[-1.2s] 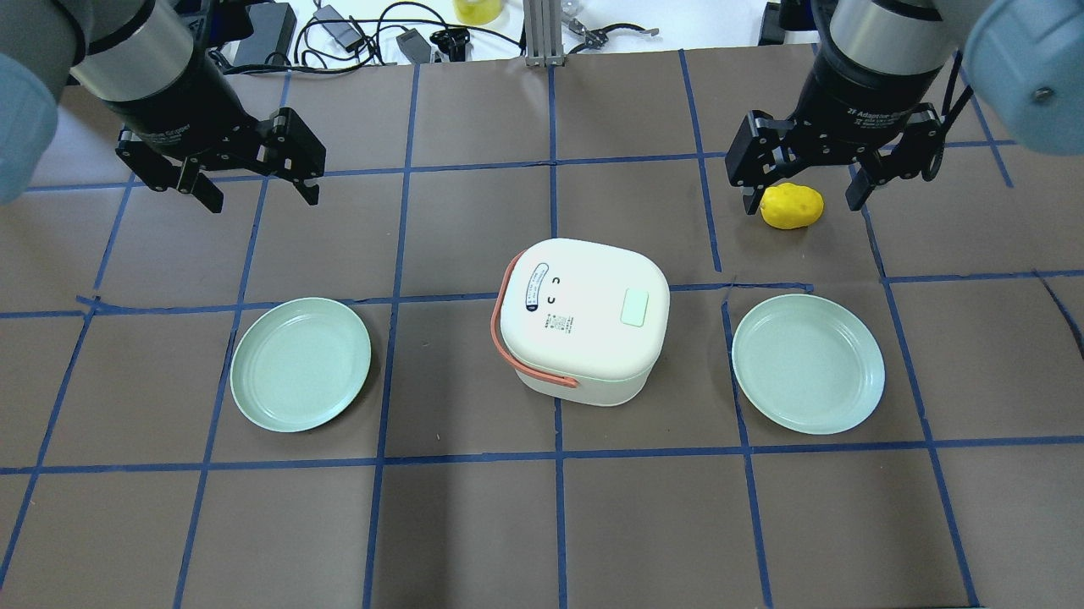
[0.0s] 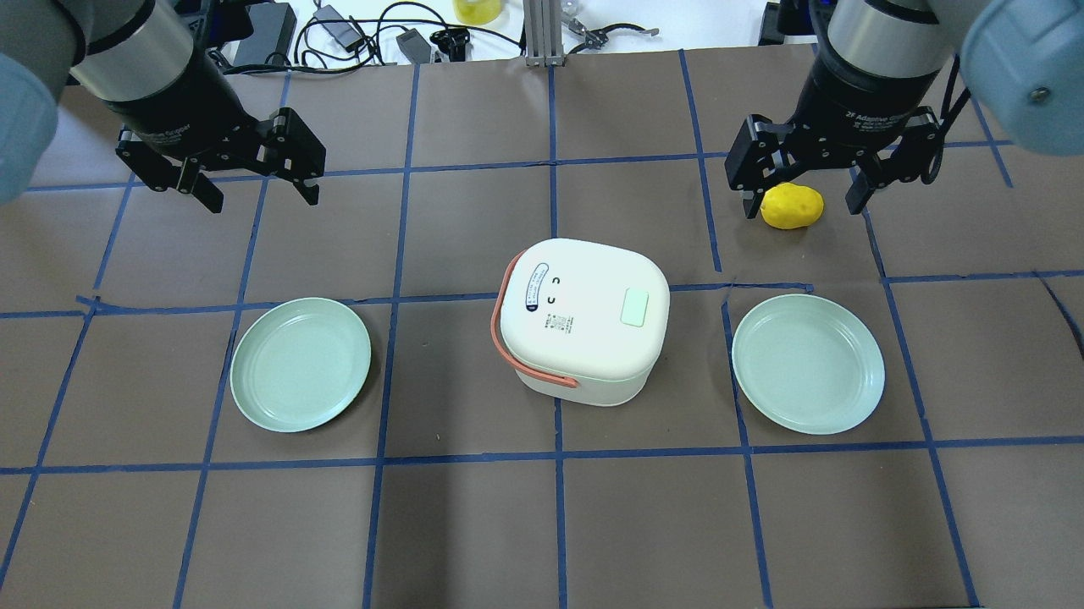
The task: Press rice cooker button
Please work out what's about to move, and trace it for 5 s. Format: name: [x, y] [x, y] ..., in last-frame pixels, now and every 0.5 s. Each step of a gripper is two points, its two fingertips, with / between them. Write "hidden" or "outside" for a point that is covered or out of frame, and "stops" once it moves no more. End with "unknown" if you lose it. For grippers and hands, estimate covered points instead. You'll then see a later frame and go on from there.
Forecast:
white rice cooker lid: [584, 308] [584, 308] [584, 308] [584, 308] [584, 308] [584, 308] [585, 307] [586, 305] [582, 295] [538, 264] [512, 252]
robot's right gripper: [753, 210]/[848, 206] [748, 212]/[835, 210] [729, 225]/[763, 229] [690, 252]/[690, 252] [643, 267]/[643, 267] [639, 290]/[639, 290] [639, 301]/[639, 301] [638, 302]/[638, 302] [636, 261]/[645, 263] [647, 180]/[716, 198] [695, 149]/[786, 163]

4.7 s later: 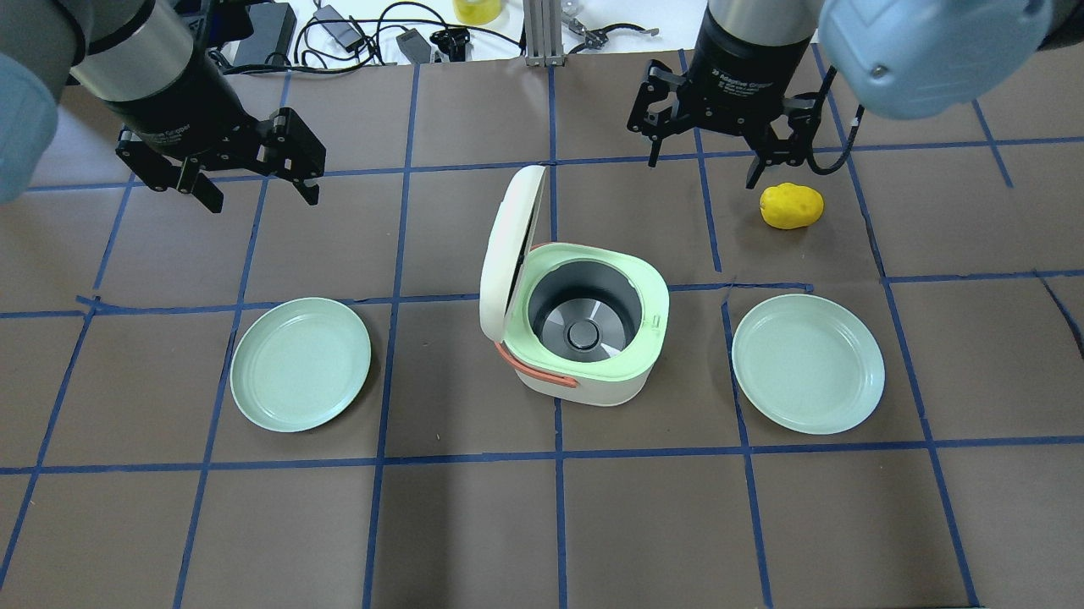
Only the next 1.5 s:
robot's right gripper: [658, 160]/[747, 181] [711, 148]/[804, 158] [747, 156]/[843, 164] [752, 158]/[849, 165]

